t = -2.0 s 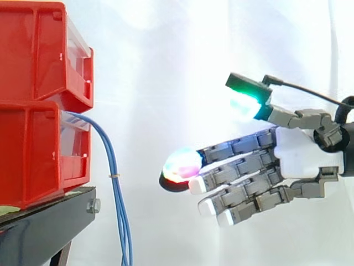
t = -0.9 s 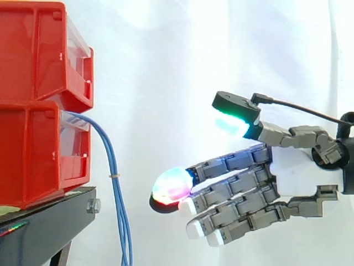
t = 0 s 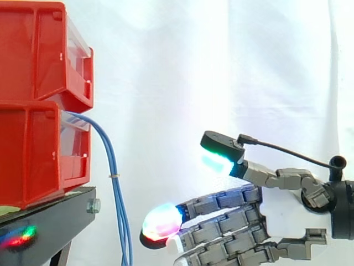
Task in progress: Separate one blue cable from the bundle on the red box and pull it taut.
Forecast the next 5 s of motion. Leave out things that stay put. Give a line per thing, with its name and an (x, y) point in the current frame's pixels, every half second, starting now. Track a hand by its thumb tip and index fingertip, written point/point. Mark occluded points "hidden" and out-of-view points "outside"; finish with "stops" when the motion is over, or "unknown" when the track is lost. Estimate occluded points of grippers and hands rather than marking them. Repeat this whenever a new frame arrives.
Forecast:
blue cable: (115, 173) (115, 173) (115, 173) (118, 172) (122, 171) (126, 170) (133, 168) (142, 168) (157, 165) (167, 159) (174, 154)
blue cable: (113, 177) (113, 177) (113, 177) (113, 177) (116, 177) (120, 177) (125, 177) (132, 177) (147, 175) (159, 172) (167, 168)
blue cable: (115, 176) (115, 176) (115, 176) (117, 176) (120, 176) (126, 175) (134, 173) (141, 173) (155, 169) (168, 165) (174, 159)
small beige cable tie: (114, 176) (114, 176) (114, 176) (115, 176) (117, 175) (122, 172) (130, 167) (134, 165) (141, 151) (147, 142) (153, 138)
five-fingered robot hand: (207, 161)/(152, 222) (199, 192)/(144, 249) (184, 185)/(126, 246) (169, 170)/(104, 237) (163, 166)/(104, 228) (161, 170)/(110, 217) (163, 156)/(112, 202) (163, 156)/(116, 193) (171, 158)/(124, 175) (176, 138)/(133, 168) (190, 167)/(144, 165)

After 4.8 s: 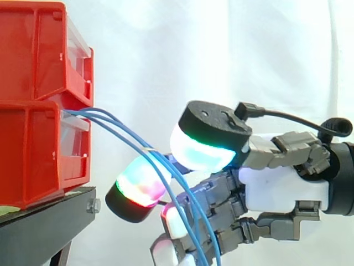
blue cable: (169, 164) (180, 140) (179, 144) (177, 148) (175, 151) (187, 135) (202, 123) (220, 119) (210, 122) (215, 113) (221, 104)
blue cable: (161, 175) (176, 156) (176, 162) (175, 167) (175, 171) (188, 154) (211, 142) (225, 139) (217, 133) (219, 125) (222, 117)
blue cable: (169, 168) (181, 145) (181, 150) (181, 155) (180, 159) (189, 144) (206, 132) (222, 121) (223, 131) (225, 119) (226, 108)
small beige cable tie: (148, 149) (160, 122) (159, 130) (158, 137) (158, 142) (170, 118) (174, 103) (174, 103) (178, 99) (178, 91) (177, 84)
five-fingered robot hand: (184, 152)/(138, 176) (199, 191)/(153, 149) (197, 171)/(153, 156) (195, 151)/(154, 164) (192, 149)/(154, 168) (201, 143)/(163, 141) (215, 123)/(178, 126) (211, 81)/(186, 124) (212, 109)/(184, 120) (216, 97)/(185, 112) (220, 85)/(187, 103)

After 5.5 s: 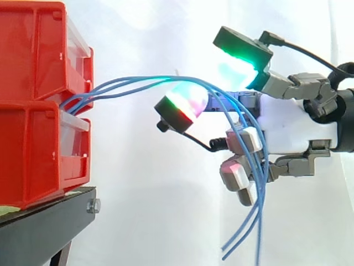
blue cable: (226, 95) (225, 104) (224, 114) (226, 98) (229, 101) (229, 113) (230, 126) (229, 123) (228, 102) (227, 92) (226, 73)
blue cable: (225, 110) (223, 117) (221, 125) (228, 126) (85, 180) (97, 179) (110, 178) (113, 177) (106, 176) stops
blue cable: (228, 96) (225, 105) (222, 114) (117, 175) (111, 175) stops
small beige cable tie: (177, 76) (181, 88) (184, 100) (190, 122) (68, 225) (90, 219) (112, 213) (117, 214) (106, 218) (109, 217) (110, 216)
five-fingered robot hand: (223, 73)/(188, 95) (228, 88)/(195, 100) (232, 103)/(201, 104) (250, 88)/(212, 106) (238, 74)/(215, 109) (240, 92)/(218, 128) (243, 109)/(221, 147) (243, 104)/(218, 143) (243, 86)/(217, 115) (249, 94)/(225, 105) (244, 68)/(224, 87)

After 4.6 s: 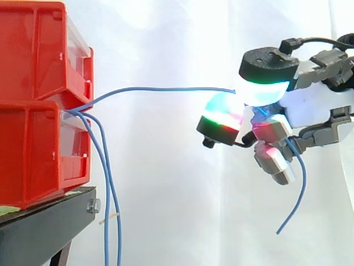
blue cable: (227, 90) (226, 69) (220, 83) (213, 87) (223, 78) (243, 78) (245, 77) (235, 67) (229, 60) stops
blue cable: (107, 176) (108, 176) (108, 176) (108, 176) (109, 173) (114, 169) (117, 168) stops
small beige cable tie: (110, 218) (110, 216) (110, 217) (109, 217) (111, 215) (115, 212) (118, 209) (121, 206) stops
five-fingered robot hand: (250, 94)/(226, 104) (242, 61)/(223, 83) (255, 82)/(235, 98) (259, 85)/(240, 102) (263, 72)/(246, 90) (268, 71)/(252, 92) (267, 73)/(250, 93) (259, 65)/(239, 83) (254, 60)/(233, 78) stops

